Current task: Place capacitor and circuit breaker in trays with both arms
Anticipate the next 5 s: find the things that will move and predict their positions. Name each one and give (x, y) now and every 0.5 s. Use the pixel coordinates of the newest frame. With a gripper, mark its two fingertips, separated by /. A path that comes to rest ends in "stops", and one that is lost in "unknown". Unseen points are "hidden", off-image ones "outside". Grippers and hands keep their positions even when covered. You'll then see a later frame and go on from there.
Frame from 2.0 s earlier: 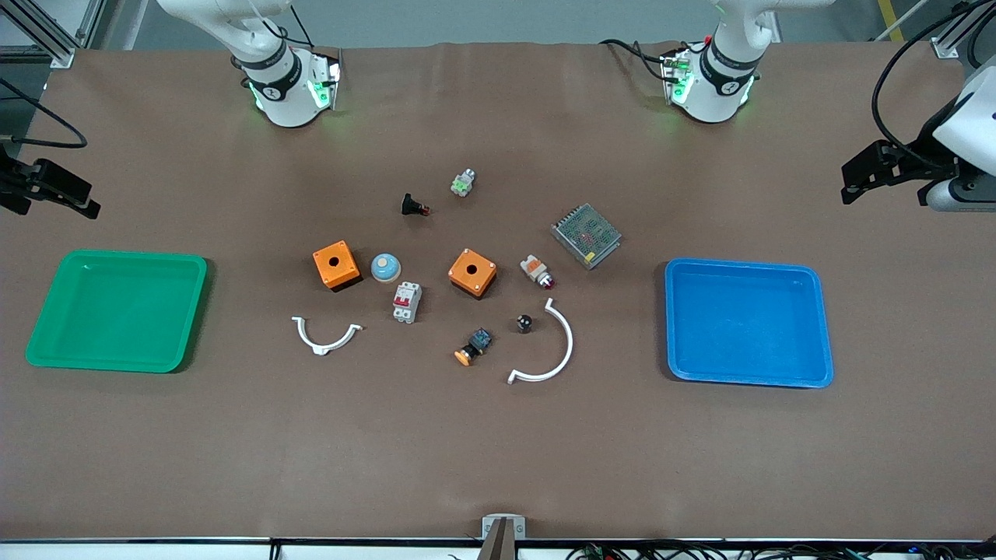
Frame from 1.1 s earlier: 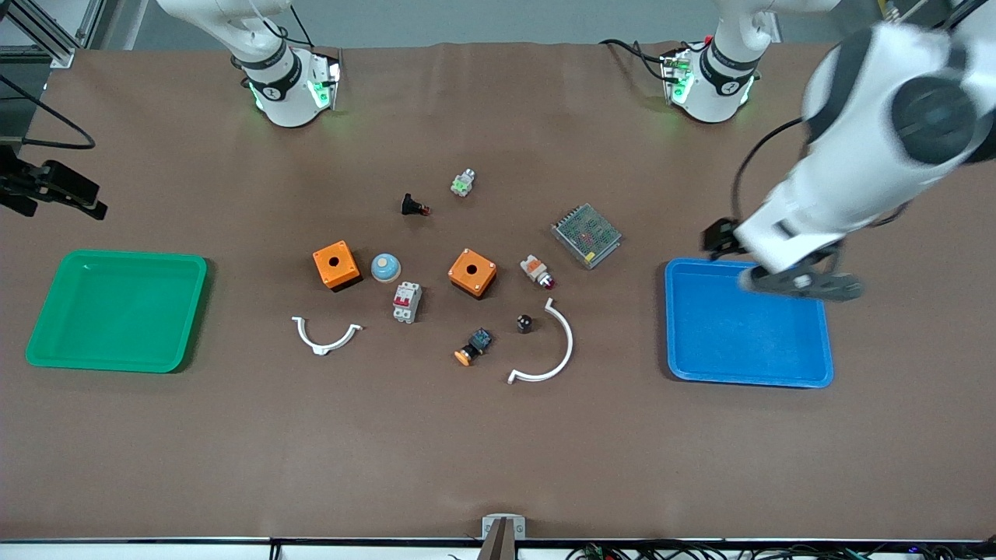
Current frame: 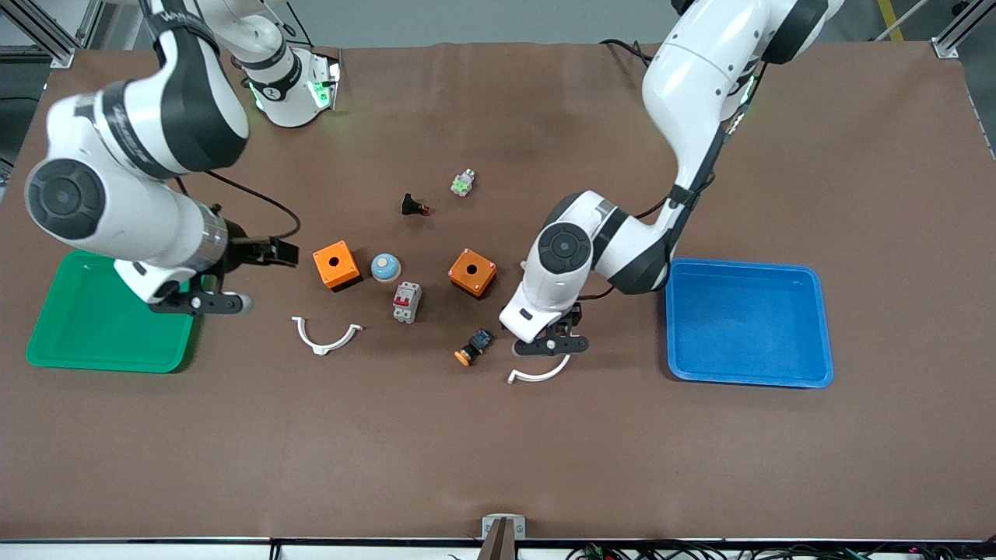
white and red circuit breaker: (406, 302) (406, 302) (406, 302) (406, 302) (406, 302) (406, 302) (406, 302) (405, 303) (400, 306) (336, 283) (190, 260)
robot's left gripper: (516, 330)/(555, 328) (505, 328)/(537, 325) (506, 325)/(533, 323) (511, 323)/(532, 321) (516, 321)/(531, 319) (532, 327)/(548, 324) (605, 333)/(622, 329) (720, 330)/(737, 326) (743, 330)/(759, 326) stops
robot's right gripper: (240, 261)/(292, 261) (304, 281)/(352, 289) (354, 292)/(399, 298) (373, 294)/(414, 300) (379, 293)/(420, 298) (380, 296)/(419, 302) (381, 296)/(418, 302) (388, 300)/(415, 304) (390, 304)/(407, 306) (326, 280)/(345, 284) (171, 259)/(192, 261)

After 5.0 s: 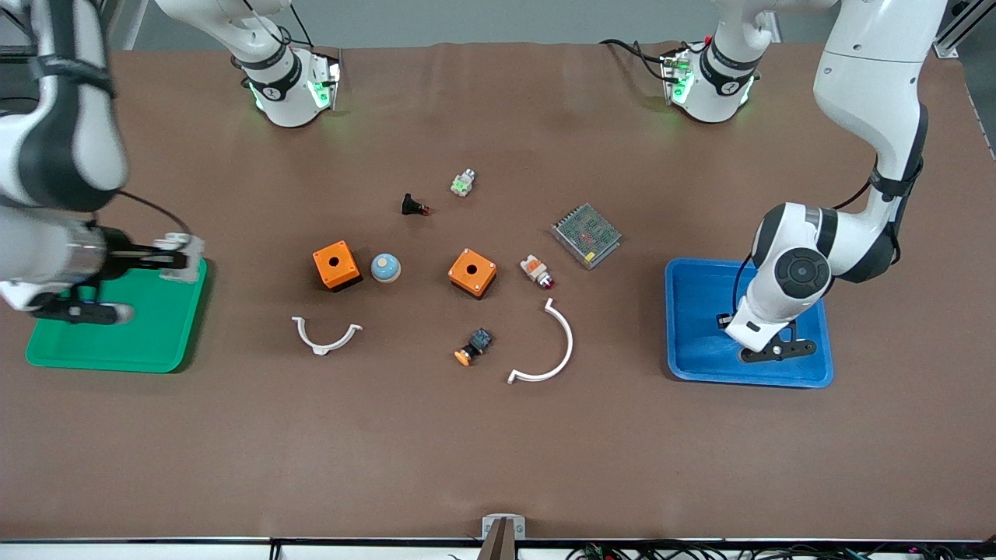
white and red circuit breaker: (182, 258) (111, 258) (91, 287) (102, 304) (115, 308) stops
robot's left gripper: (737, 329)/(753, 327) (743, 328)/(759, 326) (749, 320)/(766, 318) (757, 318)/(773, 315) (754, 317)/(779, 312) (757, 336)/(805, 326) (814, 331)/(870, 319) (861, 288)/(925, 276) (883, 231)/(953, 219) (864, 210)/(934, 201) (841, 163)/(911, 158)
robot's right gripper: (162, 259)/(183, 260) (92, 261)/(111, 261) (70, 290)/(89, 290) (83, 305)/(101, 305) (97, 309)/(115, 309) (96, 311)/(121, 310) (64, 298)/(106, 295) (79, 260)/(127, 264) (73, 218)/(126, 222) (15, 207)/(76, 211) outside/(52, 209)

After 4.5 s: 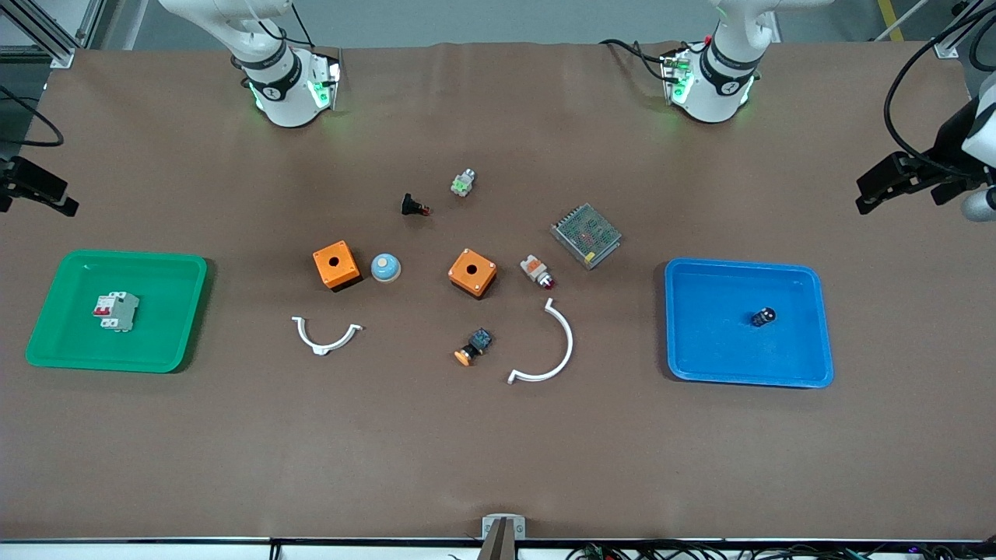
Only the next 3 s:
robot's left gripper: (863, 209)/(933, 200) (841, 161)/(910, 156) (841, 156)/(910, 151) (861, 163)/(929, 155) (842, 166)/(911, 160) stops
robot's right gripper: (12, 206)/(74, 211) outside/(52, 209) stops

